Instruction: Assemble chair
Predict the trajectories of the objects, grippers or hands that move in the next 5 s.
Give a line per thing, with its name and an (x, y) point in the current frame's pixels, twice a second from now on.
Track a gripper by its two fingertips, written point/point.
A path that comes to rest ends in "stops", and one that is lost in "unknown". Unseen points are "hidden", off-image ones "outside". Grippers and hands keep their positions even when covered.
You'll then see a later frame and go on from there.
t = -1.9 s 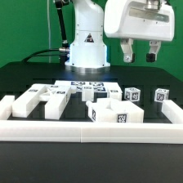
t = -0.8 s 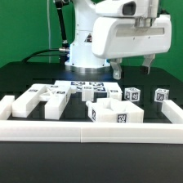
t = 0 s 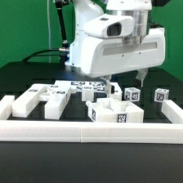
white chair seat: (115, 112) (115, 112) (115, 112) (115, 112) (114, 112) (114, 112) (119, 113) (131, 116) (144, 118) (148, 118) (148, 118)
gripper: (113, 90)/(136, 86) (114, 107)/(138, 101) (117, 110)/(140, 104) (115, 114)/(138, 108) (123, 112)/(130, 110) (126, 111)/(128, 111) (132, 112)/(133, 112) (148, 119)/(149, 119) (161, 121)/(163, 121) (163, 121)/(168, 121) (142, 113)/(169, 112)

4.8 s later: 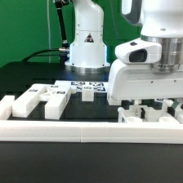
white chair leg: (114, 96) (114, 96) (114, 96) (114, 96) (114, 96) (114, 96) (114, 96) (114, 96) (115, 96) (115, 95) (118, 90)
gripper: (149, 119)/(167, 118) (132, 94)/(162, 92) (125, 90)/(153, 88) (111, 88)/(136, 86) (108, 86)/(133, 86) (103, 87)/(129, 87) (102, 90)/(127, 90) (103, 97)/(128, 96) (102, 100)/(126, 98) (110, 99)/(121, 99) (112, 96)/(123, 96)

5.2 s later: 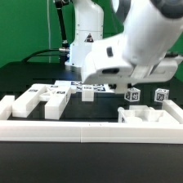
white chair leg: (120, 85) (125, 81) (134, 69) (144, 71) (156, 73) (164, 78) (167, 81) (170, 87) (171, 94) (171, 99) (171, 102)
gripper: (114, 88)/(126, 87) (117, 82)/(130, 81) (129, 68)/(142, 67) (135, 66)/(148, 66) (151, 61)/(164, 61) (157, 63)/(170, 63) (162, 68)/(176, 67) (166, 73)/(180, 73) (168, 81)/(181, 80) (168, 84)/(181, 84) (168, 90)/(181, 89)

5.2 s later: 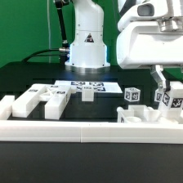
white chair seat: (147, 118) (146, 118) (146, 117) (146, 117) (146, 117) (146, 117) (146, 117) (145, 117) (144, 117) (147, 117) (152, 116)
white chair leg: (172, 103) (170, 103) (169, 103) (168, 104) (168, 104) (168, 104) (168, 104) (167, 103) (166, 103) (168, 103) (171, 104)
gripper: (169, 90)/(181, 89) (165, 88)/(178, 88) (160, 90)/(181, 90) (156, 87)/outside (155, 82)/outside (153, 87)/(181, 85) (151, 90)/(180, 87) (154, 89)/outside (163, 89)/(176, 88) (162, 89)/(177, 88) (164, 89)/(180, 90)

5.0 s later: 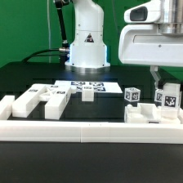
white chair leg: (171, 104) (174, 105) (175, 105) stops
gripper: (164, 89)/(180, 90) (168, 89)/(181, 91) (170, 89)/(181, 92) (173, 88)/(181, 92) (169, 87)/outside (164, 89)/outside (162, 92)/outside (164, 93)/outside (171, 92)/outside (169, 92)/outside (171, 92)/outside

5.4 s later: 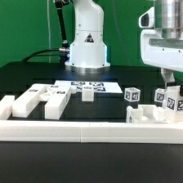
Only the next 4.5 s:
gripper: (173, 91)/outside (168, 90)/outside (163, 91)/outside (163, 92)/outside (162, 94)/outside (171, 94)/outside (170, 93)/outside (171, 93)/outside (174, 92)/outside (168, 91)/outside

